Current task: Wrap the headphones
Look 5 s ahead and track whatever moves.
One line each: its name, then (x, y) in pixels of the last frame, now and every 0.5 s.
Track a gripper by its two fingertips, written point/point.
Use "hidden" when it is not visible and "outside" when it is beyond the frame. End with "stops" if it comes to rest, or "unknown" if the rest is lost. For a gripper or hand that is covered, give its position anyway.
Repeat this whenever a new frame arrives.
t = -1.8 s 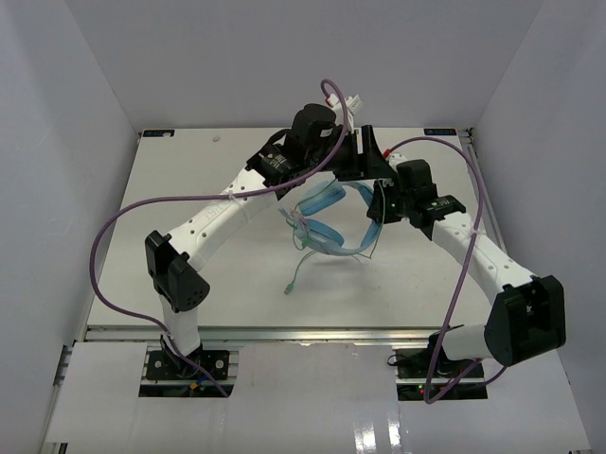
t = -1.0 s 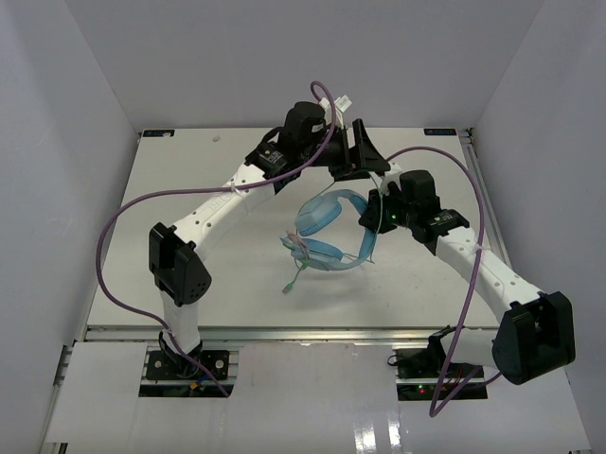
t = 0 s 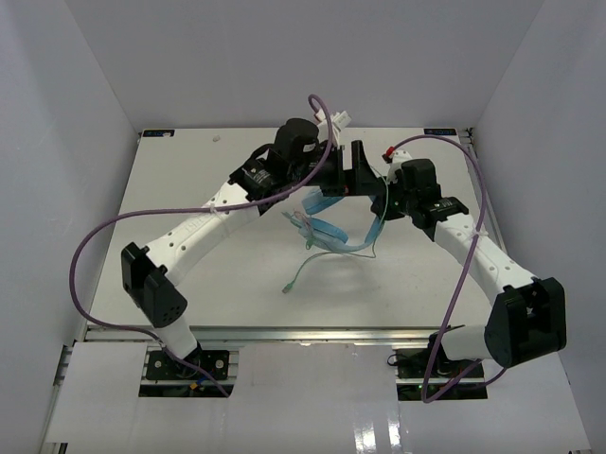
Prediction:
light blue headphones with green cable: (337, 219) (339, 207) (338, 204) (337, 204) (338, 203) (339, 205) (341, 210) (344, 196) (346, 185) stops
robot's left gripper: (363, 193)/(386, 193) (346, 277)/(368, 295) (343, 260)/(370, 277) (359, 242)/(389, 253) (379, 243)/(379, 243) (385, 240)/(385, 240) (377, 245)/(377, 245) (369, 271)/(369, 271) (359, 272)/(359, 272) (340, 266)/(340, 266) (325, 250)/(325, 250)
robot's right gripper: (373, 207)/(375, 207) (374, 200)/(377, 199) (372, 199)/(374, 199) (371, 199)/(374, 199) (372, 199)/(374, 199) (376, 201)/(379, 201) (376, 206)/(379, 205) (381, 193)/(384, 193) (373, 189)/(376, 189) (372, 184)/(374, 184) (368, 181)/(370, 181)

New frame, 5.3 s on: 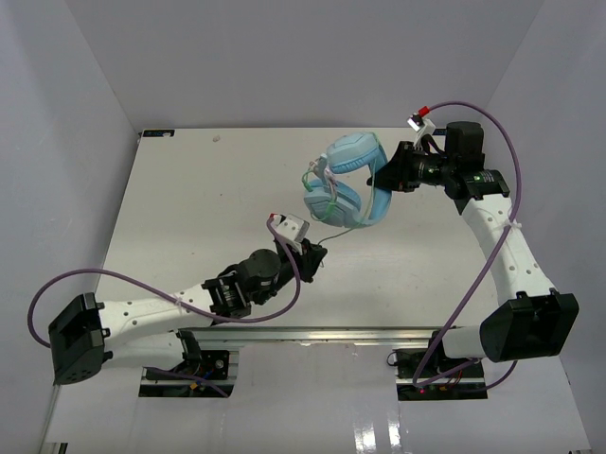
robot's left gripper: (322, 246)/(325, 248) (334, 251)/(345, 257) (335, 260)/(351, 268) (327, 265)/(343, 275) (323, 265)/(331, 271) (329, 266)/(329, 266) (306, 260)/(322, 281) (308, 255)/(318, 277) (319, 247)/(327, 267) (318, 252)/(322, 261) (323, 261)/(323, 261)

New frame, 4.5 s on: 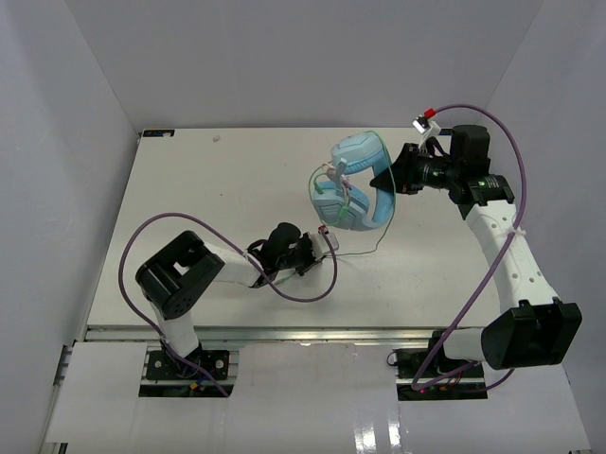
light blue headphones with green cable: (353, 181) (353, 177) (354, 176) (356, 178) (358, 185) (366, 207) (374, 233) (371, 252) (367, 245) (359, 236) (350, 235)
robot's left gripper: (320, 255)/(322, 260) (322, 261)/(322, 261) (315, 265)/(315, 265) (303, 270)/(303, 270) (290, 268)/(290, 268) (277, 247)/(277, 247) (275, 230)/(275, 230) (282, 206)/(282, 206) (312, 217)/(312, 217) (341, 224)/(341, 224) (353, 224)/(353, 224)
robot's right gripper: (371, 181)/(373, 181) (372, 175)/(373, 175) (371, 175)/(373, 175) (377, 176)/(379, 176) (381, 177)/(384, 177) (386, 185)/(388, 183) (385, 201)/(387, 198) (386, 226)/(387, 223) (387, 216)/(389, 214) (388, 210)/(390, 208) (382, 215)/(384, 214)

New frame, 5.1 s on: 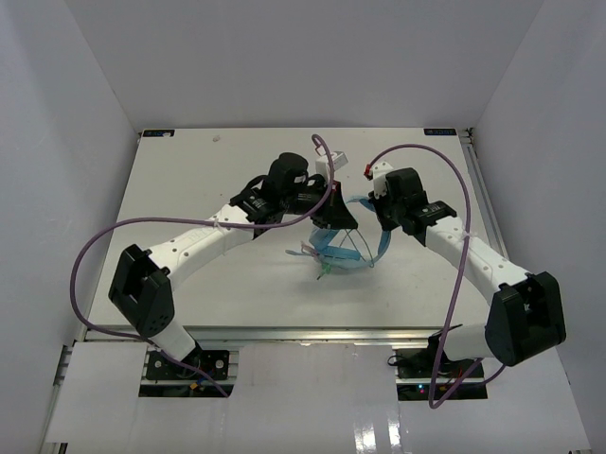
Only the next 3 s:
light blue headphones with green cable: (348, 236) (345, 232) (344, 227) (341, 224) (334, 222) (331, 219) (329, 218)
robot's left gripper: (357, 226)/(357, 226) (354, 237)/(354, 237) (355, 241)/(360, 244) (332, 227)/(349, 240) (263, 248)/(289, 264) (250, 252)/(276, 267) (255, 257)/(280, 276)
robot's right gripper: (379, 217)/(382, 216) (374, 218)/(377, 217) (375, 214)/(378, 213) (374, 217)/(376, 216) (362, 215)/(365, 215) (361, 208)/(384, 205) (392, 216)/(422, 207)

